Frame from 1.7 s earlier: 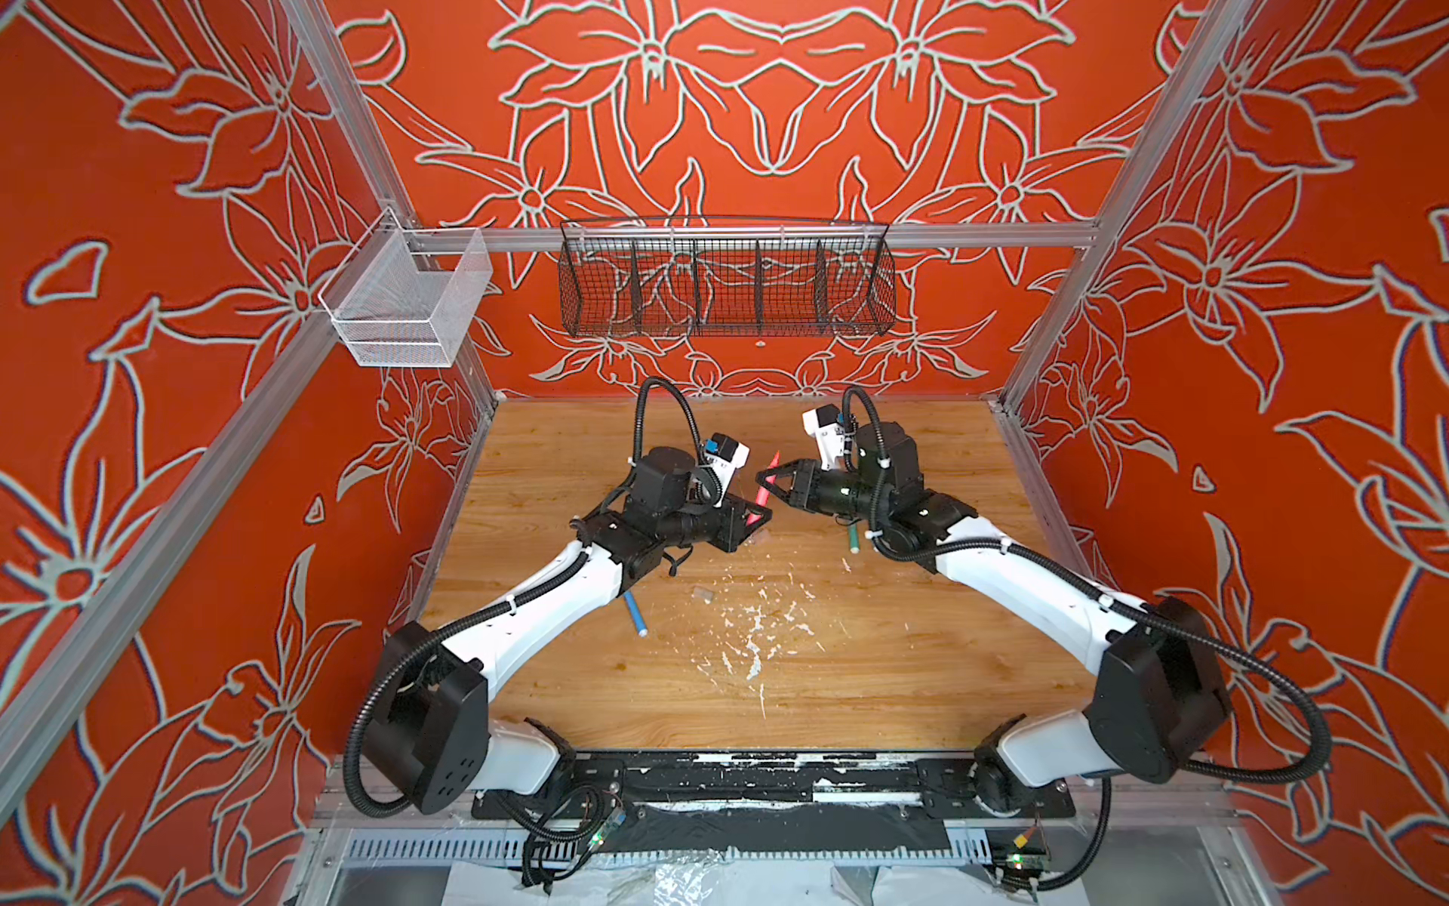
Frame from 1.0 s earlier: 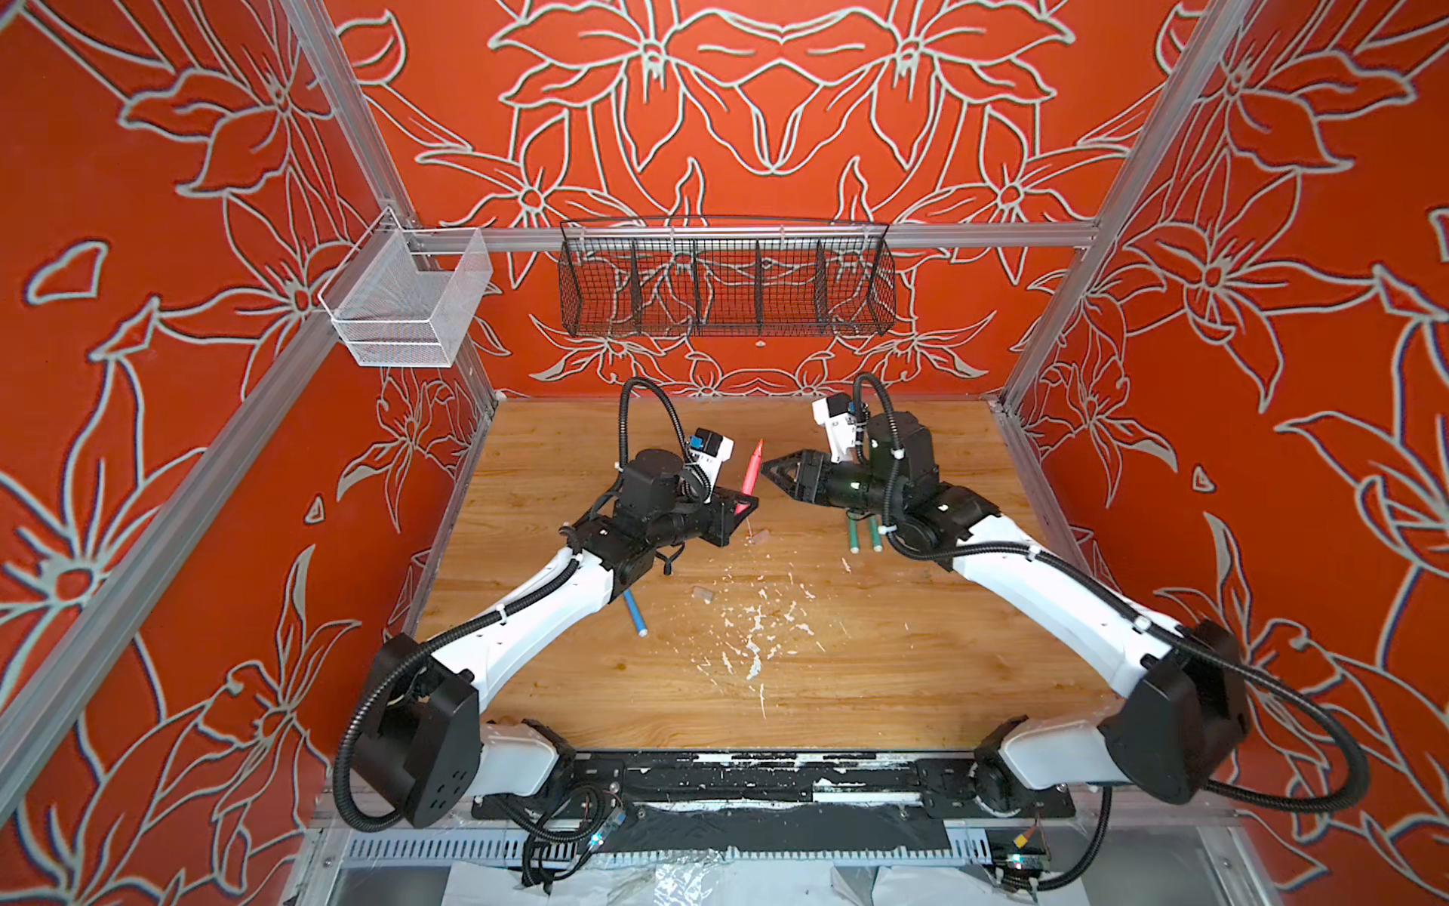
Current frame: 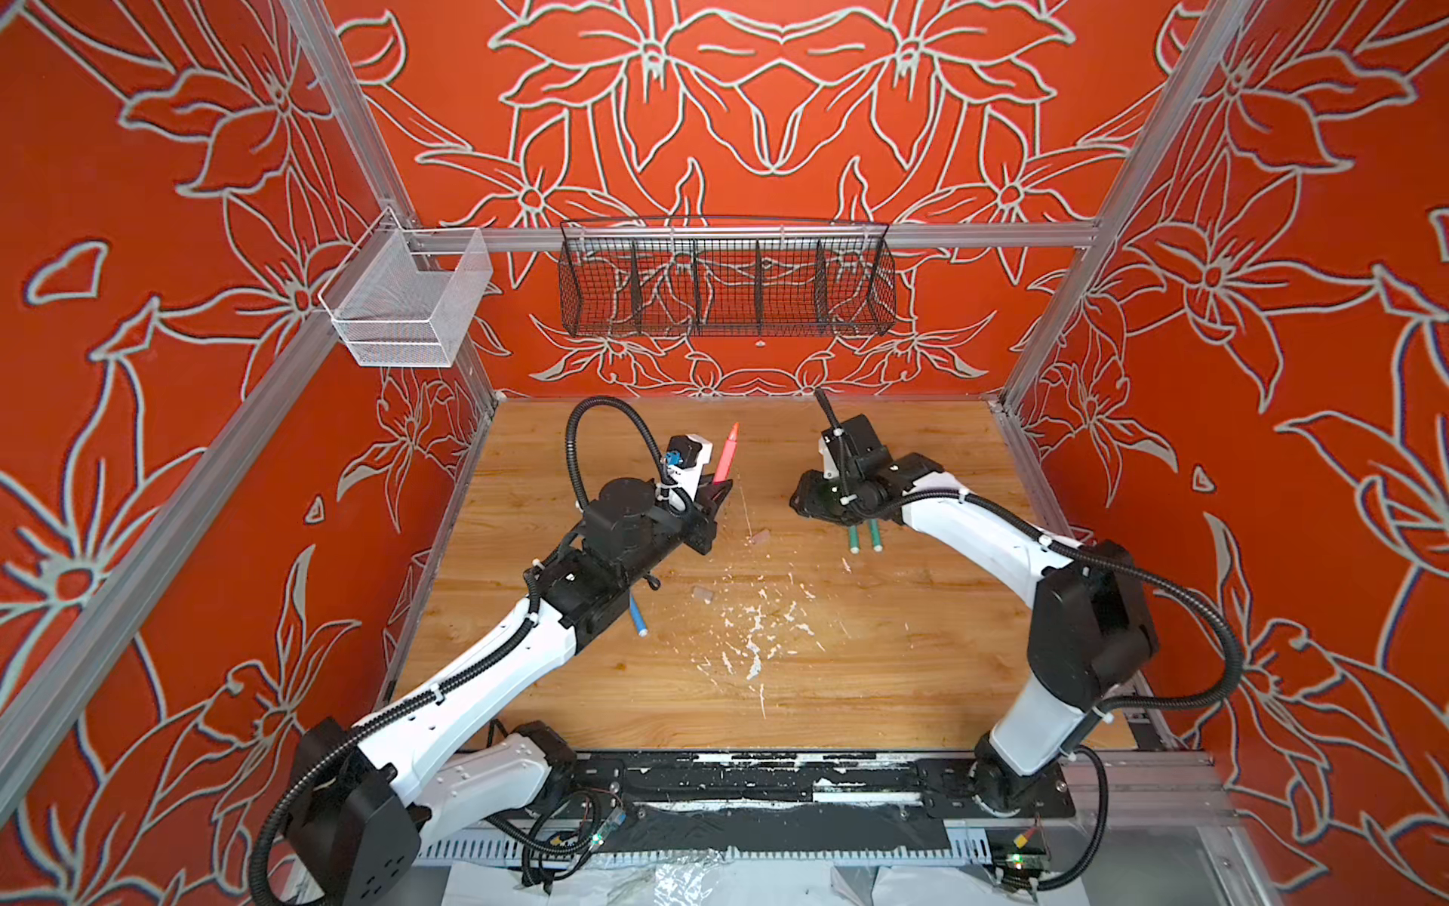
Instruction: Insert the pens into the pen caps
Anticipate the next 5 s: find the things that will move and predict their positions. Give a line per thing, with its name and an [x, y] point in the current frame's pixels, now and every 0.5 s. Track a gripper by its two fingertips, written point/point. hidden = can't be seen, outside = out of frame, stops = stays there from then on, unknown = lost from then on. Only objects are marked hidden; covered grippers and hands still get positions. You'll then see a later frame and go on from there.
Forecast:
pink pen: [724, 458] [713, 455] [707, 455] [709, 458] [711, 458] [711, 458] [711, 459] [713, 460] [728, 471] [756, 492] [771, 503]
translucent pen cap: [758, 537] [758, 537] [758, 537] [758, 537] [758, 537] [756, 537] [756, 539] hidden hidden [813, 444] [806, 445]
robot's left gripper: [723, 479]/[730, 483] [715, 475]/[722, 479] [708, 474]/[715, 477] [711, 476]/[718, 479] [712, 476]/[719, 480] [712, 476]/[719, 480] [712, 477]/[719, 480] [712, 477]/[719, 481] [730, 491]/[736, 494] [764, 516]/[770, 521] [770, 523]/[776, 528]
robot's right gripper: [789, 501]/[811, 507] [751, 510]/[779, 512] [749, 522]/[776, 521] [756, 534]/[781, 532] [762, 540]/[784, 537] [757, 529]/[772, 527] [762, 536]/[772, 534] [766, 531]/[772, 531] [785, 504]/[791, 503] [811, 451]/[816, 452] [811, 434]/[815, 434]

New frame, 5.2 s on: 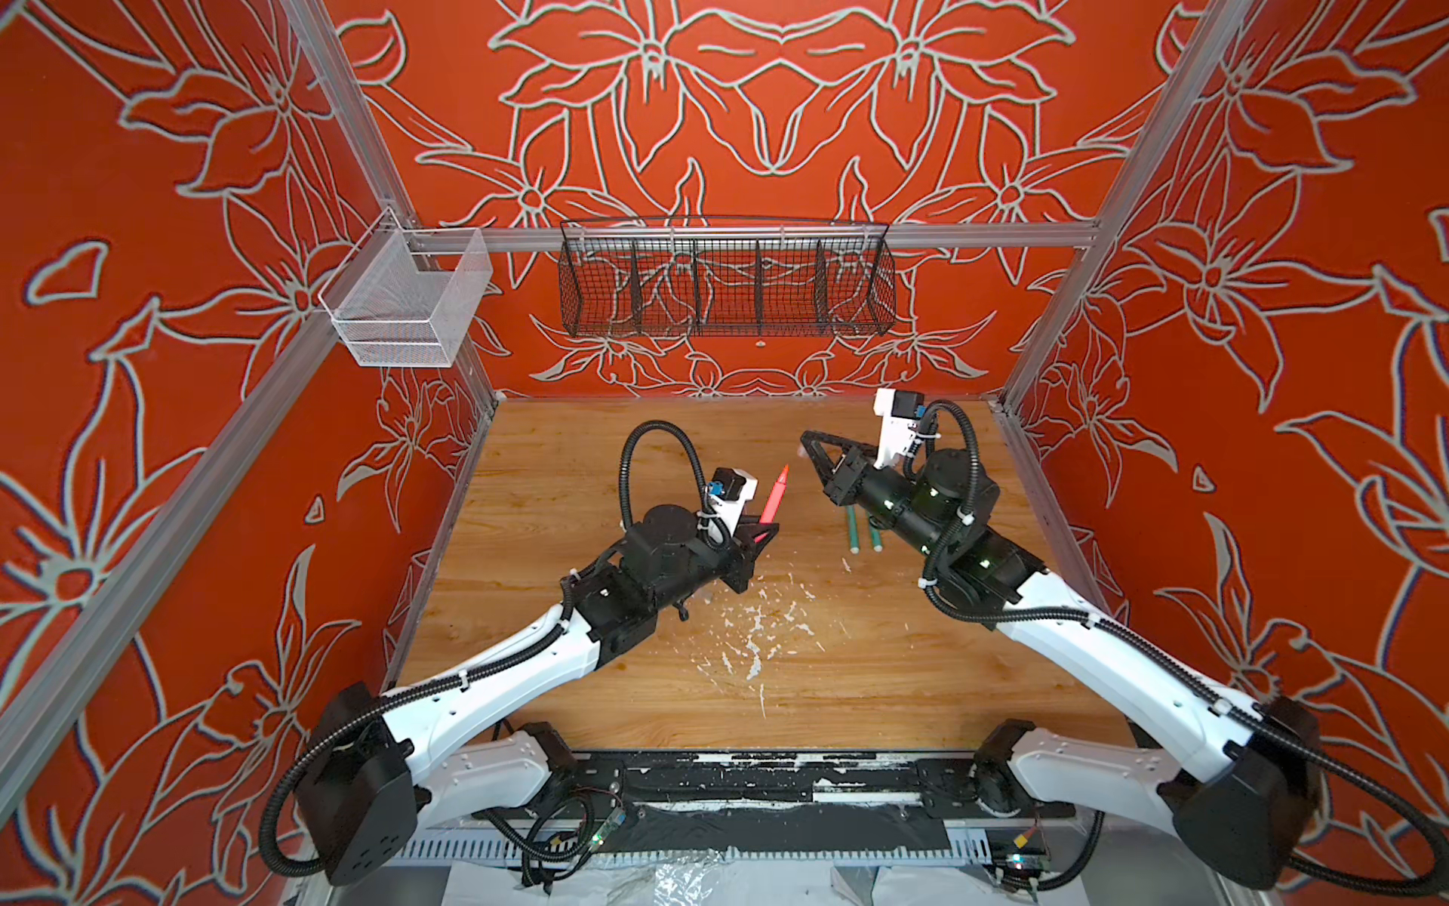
translucent pen cap: [801, 446] [791, 454] [787, 458] [786, 466] stops
robot's right gripper: [804, 437]/[808, 437] [793, 445]/[797, 445] [787, 450]/[790, 450] [786, 459]/[789, 458] [779, 465]/[783, 464] [773, 476]/[780, 475] [789, 486]/[800, 482] [794, 438]/[811, 436] [778, 450]/[794, 449] stops

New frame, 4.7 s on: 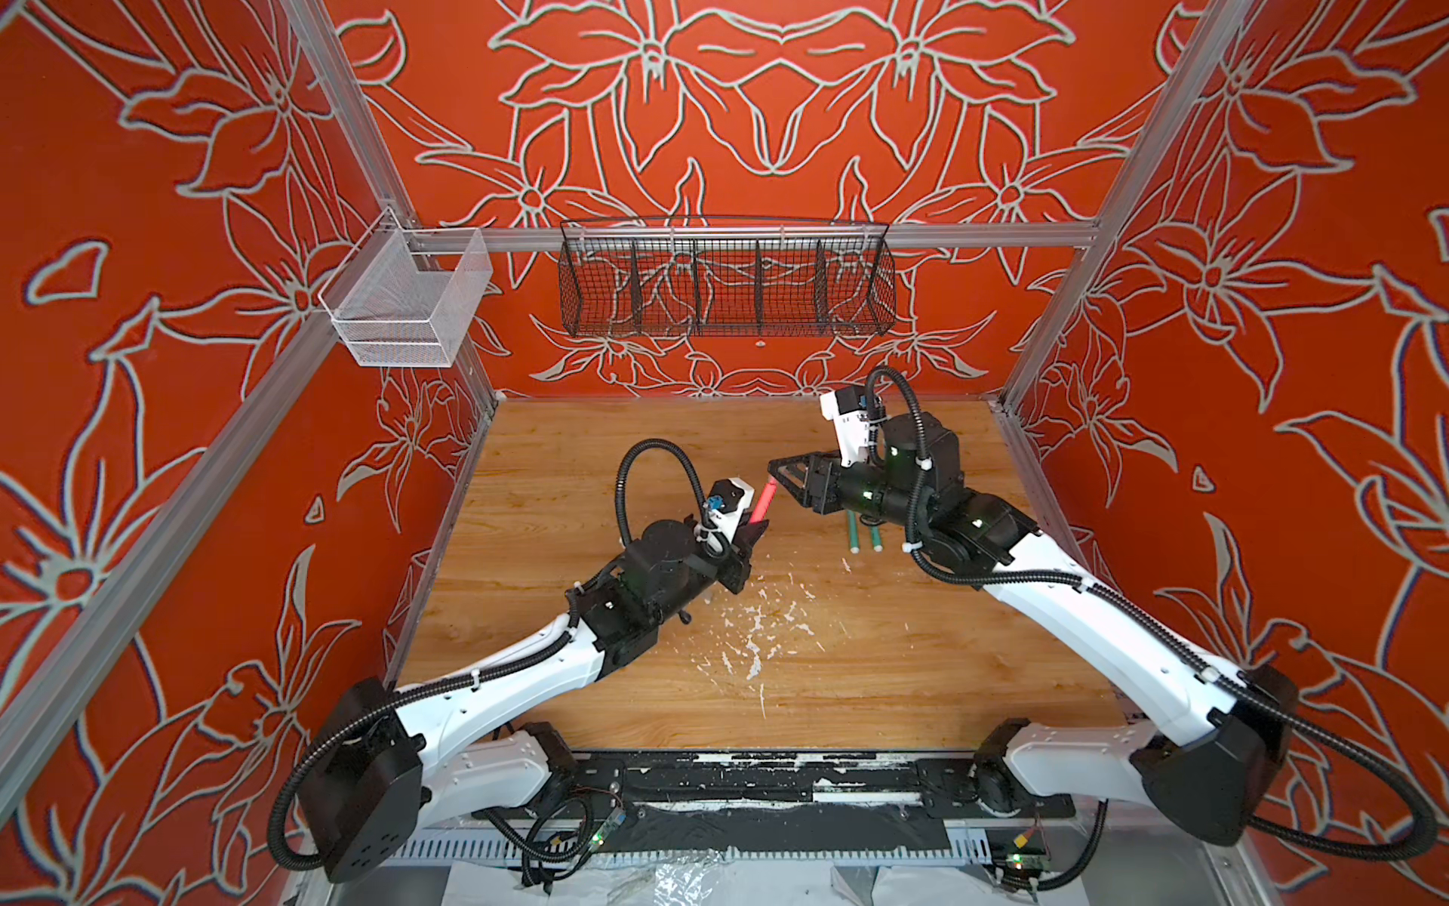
pink pen: [765, 498] [766, 495] [767, 492] [768, 489] [776, 482] [779, 483] [779, 489] [759, 467] [745, 476] [735, 473] [732, 467]
translucent pen cap: [777, 469] [777, 466] [778, 463] [779, 460] [788, 458] [789, 462] [786, 472] [764, 436] [748, 440] [734, 439] [729, 434]
robot's left gripper: [760, 517]/[766, 522] [767, 520]/[773, 525] [766, 521]/[772, 526] [758, 510]/[765, 515] [770, 495]/[776, 499] [772, 498]/[778, 502] [773, 497]/[779, 502] [778, 459]/[784, 462] [755, 465]/[761, 469] [744, 458]/[750, 462] [740, 454]/[746, 457]
robot's right gripper: [770, 466]/[785, 464] [770, 451]/[781, 450] [770, 455]/[775, 454] [767, 449]/[771, 448] [778, 443]/[782, 442] [783, 451]/[787, 450] [772, 474]/[777, 473] [777, 444]/[788, 443] [780, 450]/[792, 445] [741, 507]/[752, 500] [726, 517]/[731, 513]

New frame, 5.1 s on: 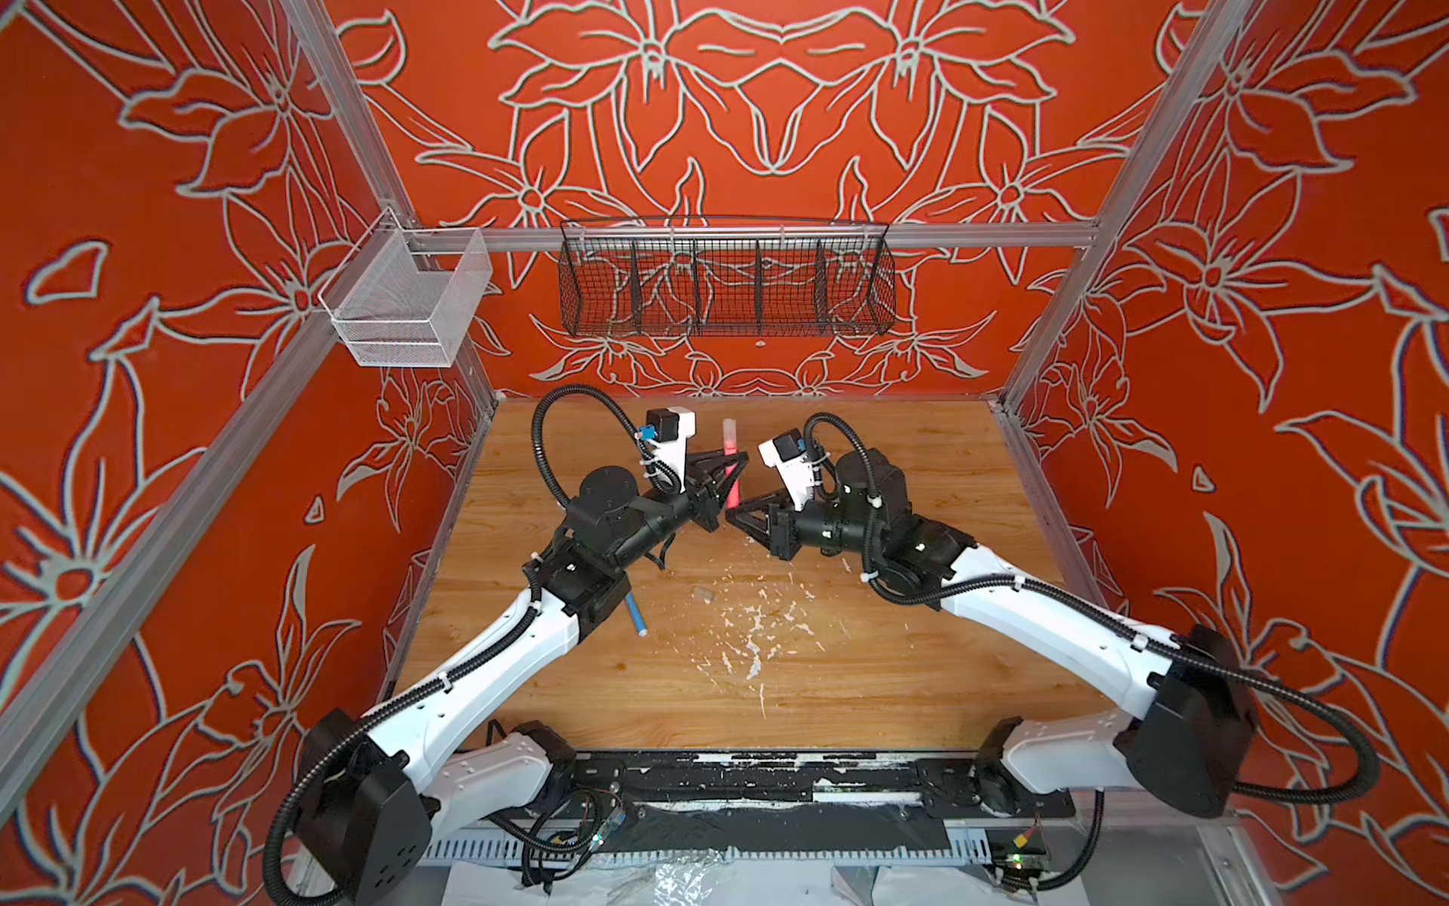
translucent pen cap: [729, 433] [731, 433] [736, 433] [738, 433] [738, 433] [742, 429] [747, 424] stops
robot's left gripper: [740, 454]/[746, 457] [740, 456]/[746, 459] [745, 462]/[756, 469] [747, 463]/[752, 466] [747, 463]/[751, 465] [745, 463]/[750, 465] [735, 459]/[758, 473] [742, 468]/[763, 482] [758, 478]/[763, 482] stops
robot's right gripper: [726, 516]/[730, 513] [722, 502]/[726, 498] [724, 502]/[728, 498] [744, 512]/[754, 502] [733, 456]/[747, 447] [723, 450]/[728, 447] [719, 449]/[724, 446] [737, 436]/[742, 434] [742, 434]/[748, 431] [753, 439]/[770, 430] [754, 396]/[769, 391]

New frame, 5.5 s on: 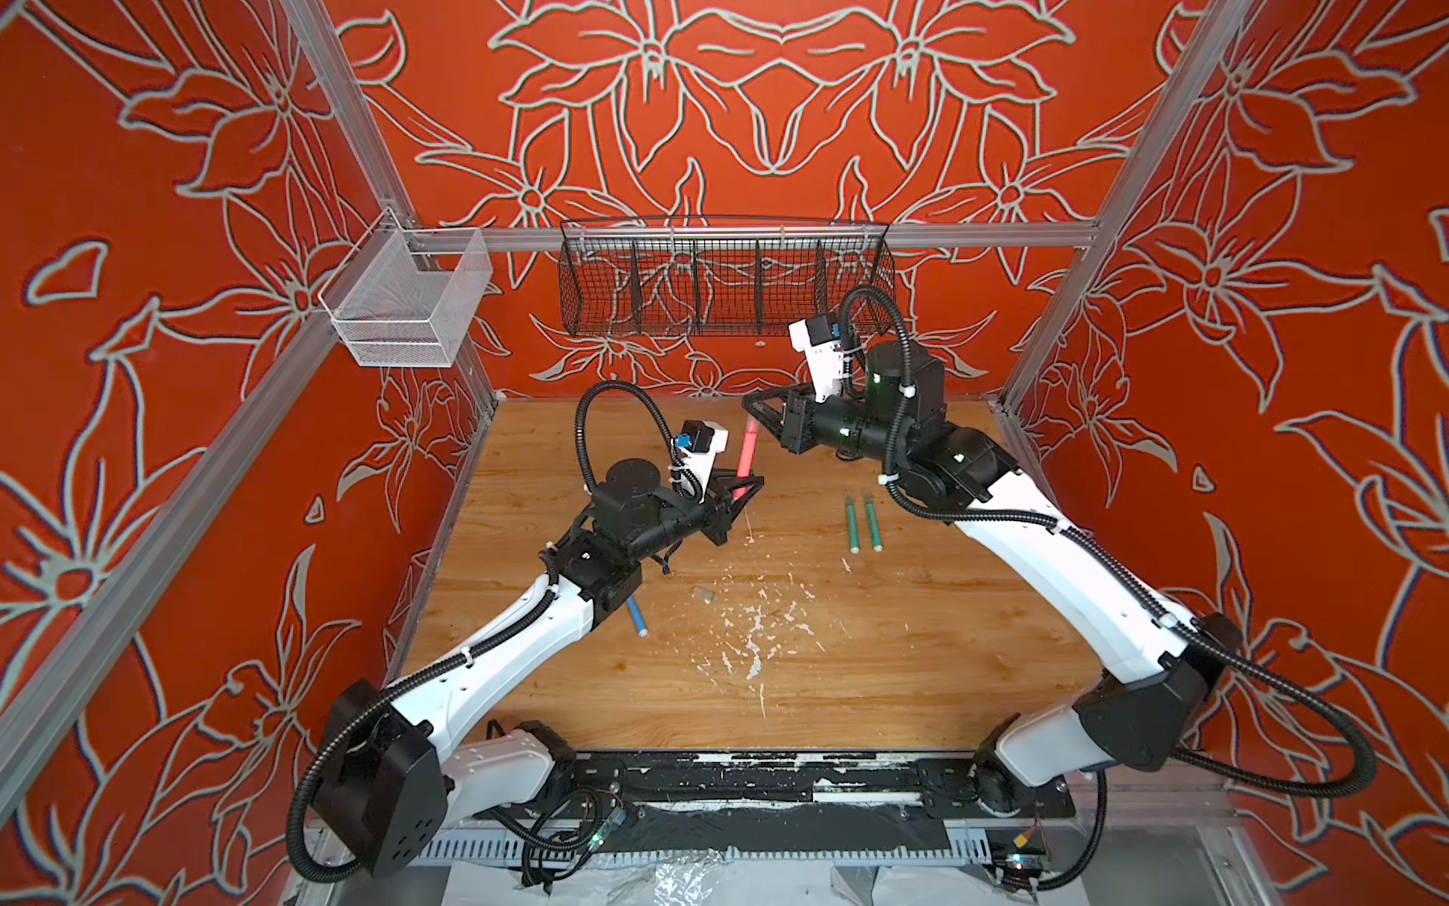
pink pen: [745, 453] [748, 457] [762, 467] [767, 477] [763, 484] [759, 490] [755, 511] [729, 462] [724, 469] stops
translucent pen cap: [752, 417] [756, 422] [773, 438] [776, 452] [772, 461] [766, 468] hidden [713, 414] [716, 435] stops
robot's left gripper: [756, 477]/[761, 481] [754, 480]/[759, 483] [764, 483]/[769, 487] [765, 496]/[770, 499] [764, 503]/[769, 506] [759, 508]/[764, 511] [761, 490]/[766, 493] [746, 431]/[751, 433] [733, 442]/[738, 444] stops
robot's right gripper: [743, 401]/[748, 399] [746, 413]/[750, 412] [766, 428]/[770, 427] [770, 446]/[774, 445] [766, 456]/[770, 455] [761, 462]/[765, 461] [750, 484]/[754, 483] [742, 441]/[753, 437] [742, 457]/[758, 447] [723, 511]/[736, 501] [718, 509]/[722, 504]

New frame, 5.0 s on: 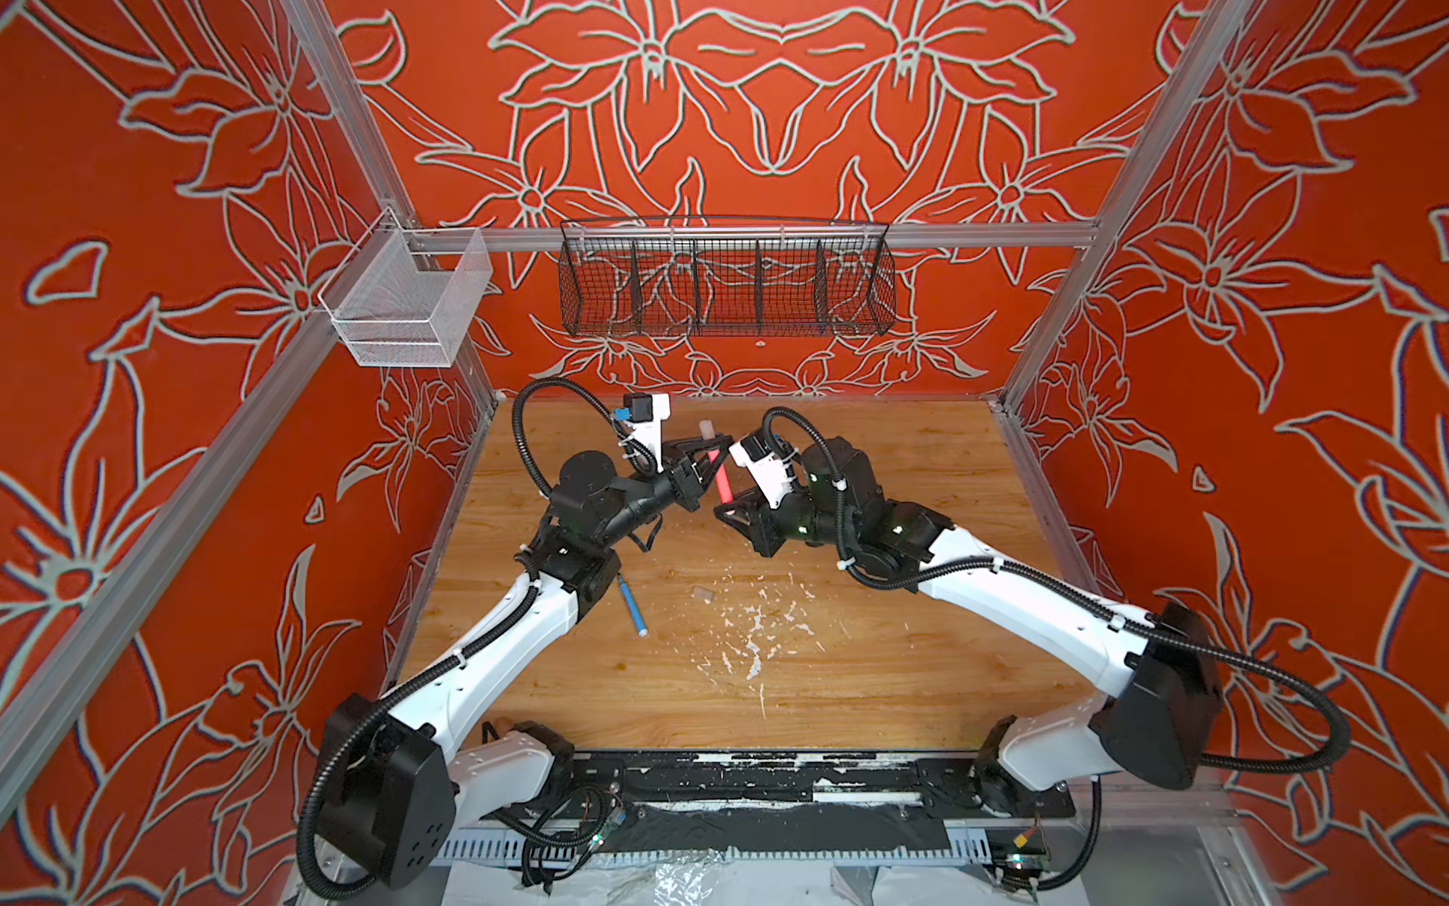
pink pen: [718, 467] [743, 460] [740, 462] [738, 464] [738, 467] [736, 462] [740, 460] [744, 458] [797, 469] hidden hidden
translucent pen cap: [706, 430] [736, 426] [732, 428] [729, 430] [731, 430] [727, 428] [730, 426] [733, 424] [790, 442] hidden hidden
robot's left gripper: [727, 441]/[731, 442] [727, 450]/[743, 461] [734, 455]/[749, 467] [742, 457]/[749, 462] [745, 458]/[748, 461] [744, 456]/[747, 459] [743, 454]/[746, 457] [733, 447]/[752, 460] [673, 431]/[709, 435] [660, 436]/[698, 435] [662, 436]/[700, 436]
robot's right gripper: [718, 509]/[722, 504] [738, 505]/[743, 500] [744, 501]/[749, 497] [734, 511]/[739, 506] [732, 512]/[737, 507] [731, 493]/[745, 481] [726, 484]/[733, 477] [731, 479]/[737, 474] [796, 500]/[803, 499] [819, 545]/[826, 545] [819, 540]/[825, 540]

